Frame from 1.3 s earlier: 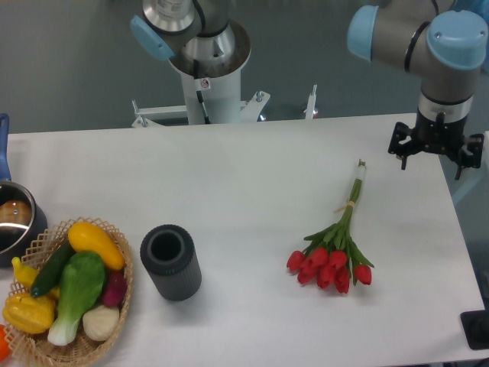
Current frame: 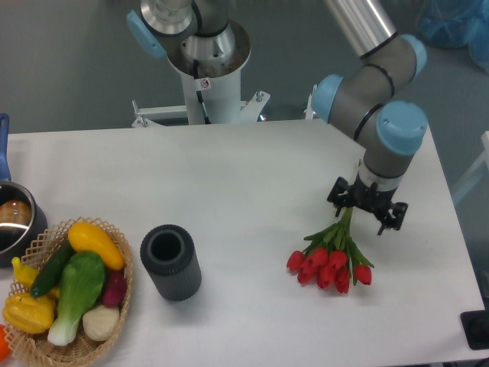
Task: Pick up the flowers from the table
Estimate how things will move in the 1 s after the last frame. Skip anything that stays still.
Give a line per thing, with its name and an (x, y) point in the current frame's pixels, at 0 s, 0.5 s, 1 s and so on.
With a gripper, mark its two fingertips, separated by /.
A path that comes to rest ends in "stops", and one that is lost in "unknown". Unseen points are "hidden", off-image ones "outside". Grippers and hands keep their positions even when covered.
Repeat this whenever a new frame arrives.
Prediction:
gripper: (337, 216)/(380, 235) (320, 228)/(358, 245) (330, 234)/(347, 242)

